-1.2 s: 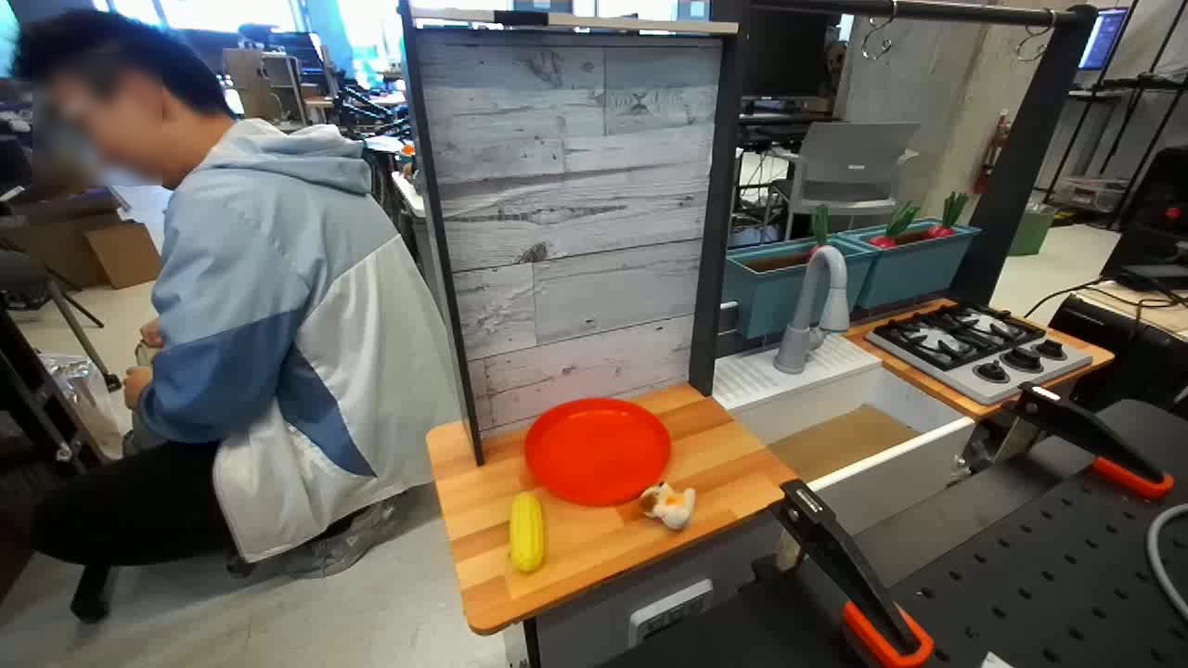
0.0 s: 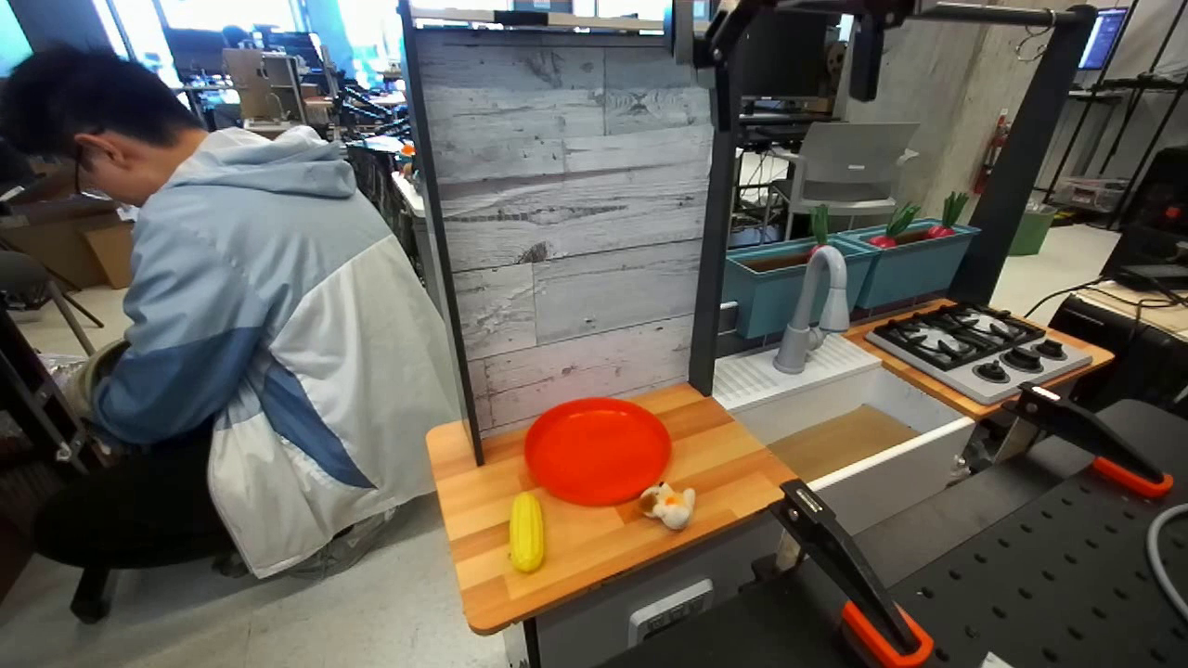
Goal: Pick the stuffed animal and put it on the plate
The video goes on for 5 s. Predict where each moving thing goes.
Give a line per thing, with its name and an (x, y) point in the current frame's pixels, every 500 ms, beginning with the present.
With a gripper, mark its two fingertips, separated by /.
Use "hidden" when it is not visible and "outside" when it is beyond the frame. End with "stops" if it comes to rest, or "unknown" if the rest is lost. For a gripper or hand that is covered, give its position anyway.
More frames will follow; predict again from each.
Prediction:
small white and brown stuffed animal: (668, 505) (668, 505) (668, 505) (668, 505) (668, 505) (668, 505) (670, 503) (673, 502) (669, 490) (658, 464) (651, 436)
gripper: (857, 97)/(728, 126) (823, 218)/(716, 236) (776, 329)/(684, 338) (744, 430)/(659, 442) (751, 483)/(669, 501) (753, 498)/(675, 521) (736, 498)/(662, 521) (709, 513)/(666, 528) (692, 514)/(683, 517) (682, 487)/(674, 489) (674, 454)/(666, 457)

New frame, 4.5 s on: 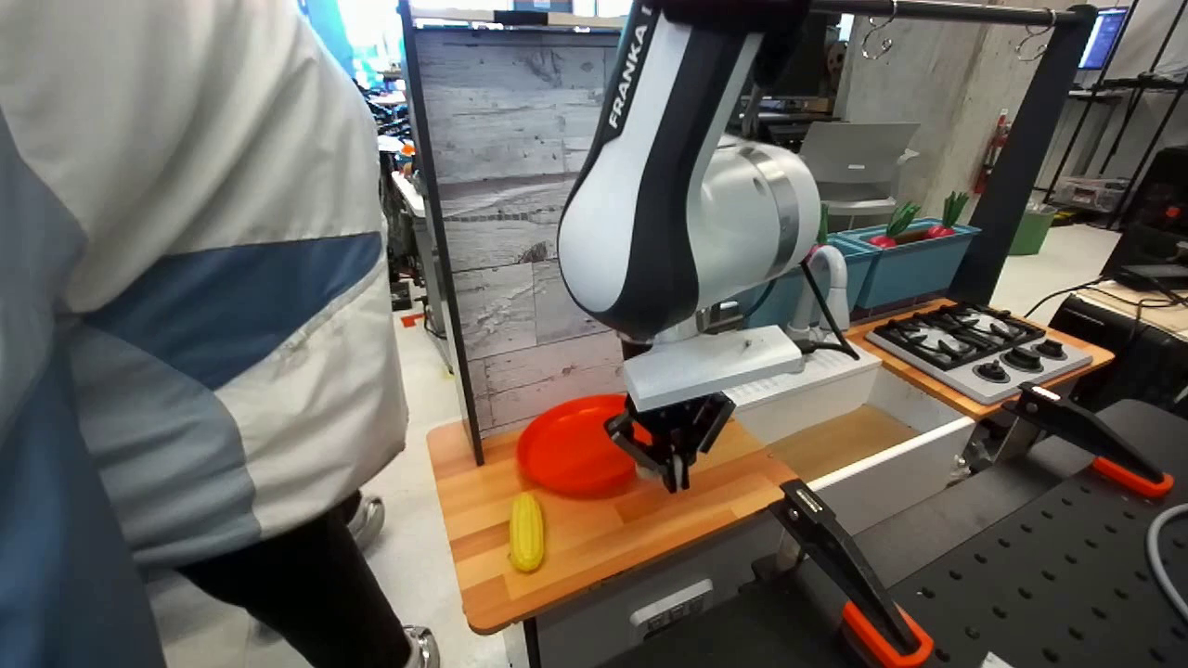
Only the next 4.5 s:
small white and brown stuffed animal: (657, 462) (650, 434) (662, 447) (664, 450) (646, 426) (623, 424) (618, 441) (612, 457) (608, 459) (603, 468)
gripper: (681, 484)/(673, 486) (675, 454)/(667, 457) (688, 467)/(680, 470) (694, 473)/(687, 476) (673, 447)/(665, 449) (647, 444)/(640, 446) (630, 459)/(623, 462) (642, 463)/(607, 476) (648, 433)/(581, 457) (657, 409)/(583, 435)

